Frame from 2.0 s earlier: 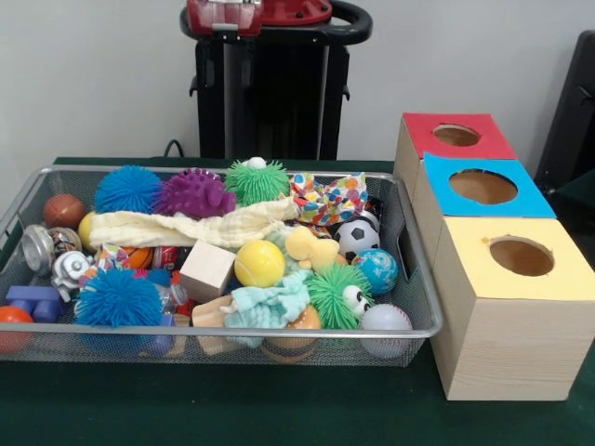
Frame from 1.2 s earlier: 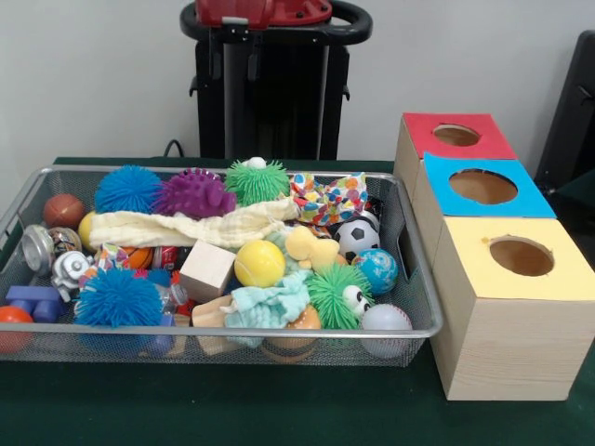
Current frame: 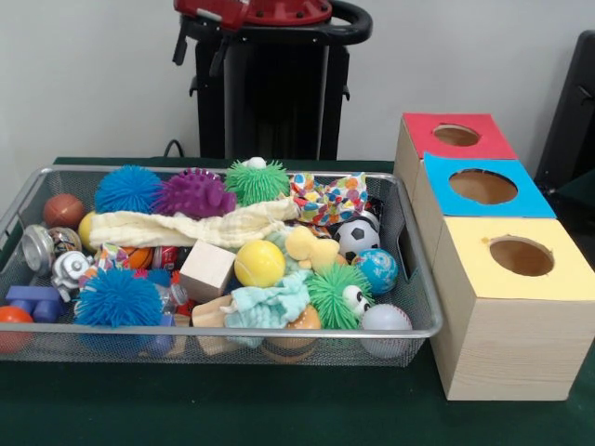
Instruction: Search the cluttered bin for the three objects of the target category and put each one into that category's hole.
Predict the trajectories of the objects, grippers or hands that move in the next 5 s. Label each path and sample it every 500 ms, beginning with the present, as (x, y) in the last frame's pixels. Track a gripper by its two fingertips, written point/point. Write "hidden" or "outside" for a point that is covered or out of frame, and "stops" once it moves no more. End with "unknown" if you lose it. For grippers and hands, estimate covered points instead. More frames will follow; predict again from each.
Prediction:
gripper: (206, 72)/(178, 63) (218, 95)/(191, 86) (234, 111)/(207, 101) (256, 119)/(228, 109) (273, 132)/(245, 121) (287, 146)/(260, 137) (315, 157)/(288, 149) (363, 158)/(335, 150) (376, 157)/(349, 148) (376, 157)/(349, 148) (396, 140)/(371, 128)

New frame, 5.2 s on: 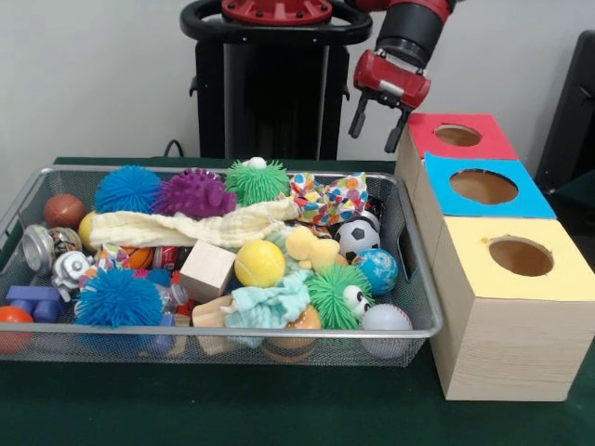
green spiky rubber ball: (257, 183) (257, 183) (256, 183) (257, 184) (258, 185) (257, 185) (259, 187) (262, 186) (266, 185) (281, 182) (278, 179)
gripper: (384, 146)/(358, 134) (327, 162)/(299, 150) (243, 167)/(216, 154) (243, 172)/(214, 161) (242, 174)/(213, 164) (243, 178)/(214, 169) (250, 181)/(221, 173) (260, 185)/(231, 178) (273, 184)/(244, 178) (305, 184)/(275, 179) (299, 175)/(270, 169)

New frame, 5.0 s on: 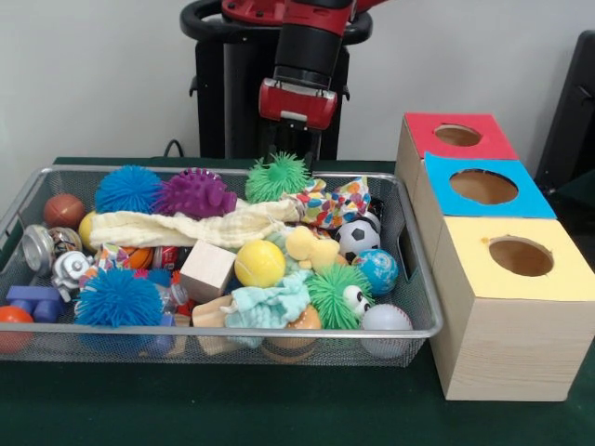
gripper: (299, 175)/(270, 169) (294, 170)/(265, 164) (295, 170)/(266, 164) (296, 166)/(267, 160) (300, 155)/(269, 148) (307, 156)/(276, 149) (318, 163)/(287, 158) (332, 176)/(301, 172) (338, 190)/(306, 186) (333, 200)/(302, 195) (334, 210)/(304, 206)

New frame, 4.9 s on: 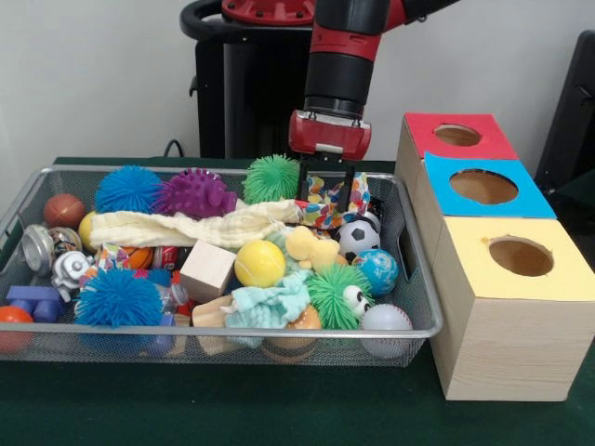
colorful polka-dot cloth: (332, 203) (333, 206) (331, 210) (327, 208) (326, 209) (323, 205) (316, 193) (310, 172) (314, 142) (324, 102) (321, 72)
gripper: (335, 209)/(304, 205) (342, 213)/(312, 209) (340, 217)/(311, 213) (329, 217)/(307, 213) (314, 217)/(314, 217) (313, 213)/(313, 213) (305, 199)/(305, 199) (298, 182)/(298, 182) (307, 150)/(307, 150) (319, 105)/(319, 105) (319, 68)/(319, 68)

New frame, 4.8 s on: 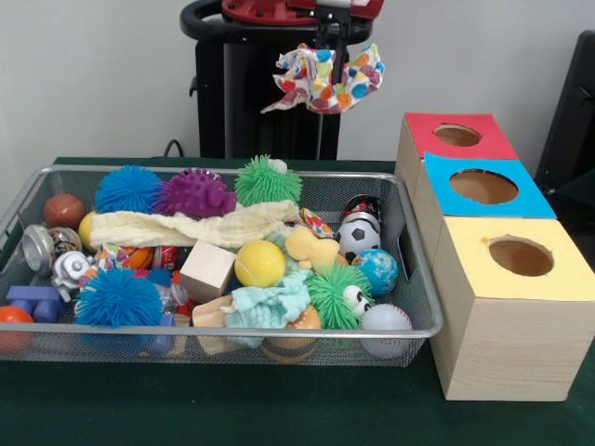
colorful polka-dot cloth: (327, 80) (311, 59) (289, 49) (285, 62) (315, 76) (340, 79) (345, 81) (369, 91) (423, 102) (452, 110) (450, 120)
gripper: (322, 78)/(322, 78) (306, 56)/(306, 56) (283, 46)/(283, 46) (276, 56)/(276, 56) (305, 71)/(305, 71) (332, 73)/(332, 73) (329, 71)/(329, 71) (348, 86)/(348, 86) (407, 96)/(407, 96) (447, 106)/(447, 106) (442, 115)/(442, 115)

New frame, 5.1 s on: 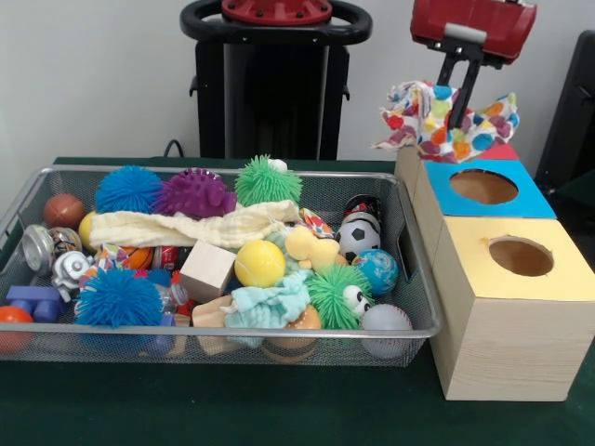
colorful polka-dot cloth: (448, 123) (440, 162) (448, 187) (460, 195) (469, 196) (477, 198) (504, 212) (511, 221) (509, 222) (502, 230) (503, 237)
gripper: (440, 118)/(440, 118) (422, 157)/(422, 157) (443, 195)/(443, 195) (457, 204)/(457, 204) (468, 206)/(468, 206) (476, 207)/(476, 207) (506, 220)/(506, 220) (514, 231)/(514, 231) (513, 227)/(513, 227) (503, 233)/(503, 233) (498, 243)/(498, 243)

